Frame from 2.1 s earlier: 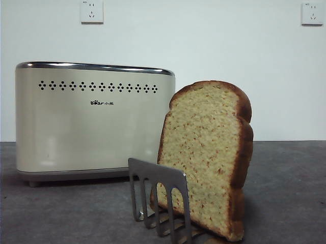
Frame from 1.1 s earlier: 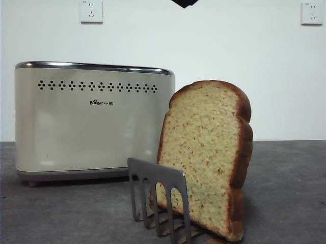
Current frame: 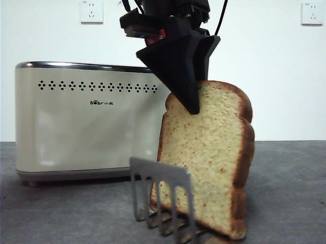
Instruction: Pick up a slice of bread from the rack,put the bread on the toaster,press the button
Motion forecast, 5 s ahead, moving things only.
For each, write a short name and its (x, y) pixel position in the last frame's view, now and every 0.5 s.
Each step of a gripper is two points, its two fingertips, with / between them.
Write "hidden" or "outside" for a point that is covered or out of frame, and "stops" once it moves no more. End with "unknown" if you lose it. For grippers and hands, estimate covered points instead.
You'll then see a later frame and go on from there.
slice of bread: (203, 157) (193, 97) (149, 0) (119, 0) (110, 3) (109, 12) (99, 23) (91, 30) (101, 58) (105, 76) (103, 76)
left gripper: (194, 112)/(203, 107) (176, 62)/(182, 58) outside outside outside outside outside (84, 11)/(85, 10) (96, 38)/(97, 37) (101, 50)/(102, 50) (99, 40)/(100, 41)

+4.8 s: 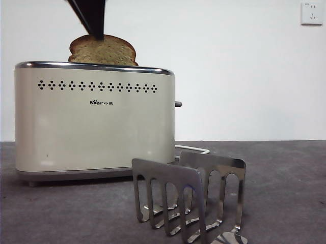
slice of bread: (103, 76) (103, 76) (103, 76) (103, 76) (103, 76) (103, 76) (103, 76) (103, 77) (103, 81) (103, 90) (103, 99)
grey toaster lever: (179, 104) (179, 104) (179, 104) (179, 104) (179, 104) (179, 104) (179, 104) (179, 105) (179, 108) (179, 116) (179, 122)
right gripper: outside (250, 16)/(250, 19) (210, 37)/(210, 40) (181, 64)/(181, 66) (177, 87)/(177, 89) (176, 93)/(176, 95) (175, 96)/(176, 98) (176, 99)/(176, 101) (175, 103)/(175, 105) (174, 109)/(175, 112) (174, 116)/(175, 118)

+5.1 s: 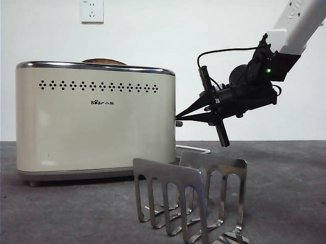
slice of bread: (103, 100) (103, 100) (103, 100) (103, 102) (103, 103) (103, 103) (102, 89) (103, 77) stops
grey toaster lever: (179, 124) (179, 127) (179, 128) (179, 130) (179, 131) (179, 129) (178, 114) (179, 105) stops
right gripper: (174, 117)/(175, 119) (175, 121)/(175, 123) (175, 121)/(175, 124) (174, 123)/(175, 125) (174, 124)/(175, 126) (176, 123)/(177, 125) (181, 103)/(182, 105) (183, 65)/(184, 67) outside outside outside

